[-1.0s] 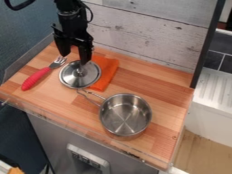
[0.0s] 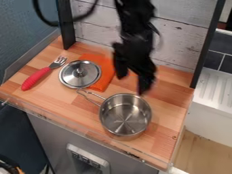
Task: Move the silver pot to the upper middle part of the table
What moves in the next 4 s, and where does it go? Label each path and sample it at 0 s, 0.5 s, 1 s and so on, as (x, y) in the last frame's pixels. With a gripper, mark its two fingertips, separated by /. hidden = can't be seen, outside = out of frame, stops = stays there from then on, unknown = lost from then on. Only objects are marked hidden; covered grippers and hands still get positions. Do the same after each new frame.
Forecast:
silver pot: (124, 116) (124, 116) (125, 116) (127, 116) (133, 100) (139, 80) (140, 73) (139, 76) (139, 76)
robot gripper: (121, 78)/(142, 94) (131, 106)/(154, 125) (139, 127)/(159, 145) (142, 131)/(153, 142) (149, 114)/(154, 119) (154, 92)/(158, 97) (153, 83)/(157, 88) (149, 83)/(157, 90) (145, 74)/(162, 86)

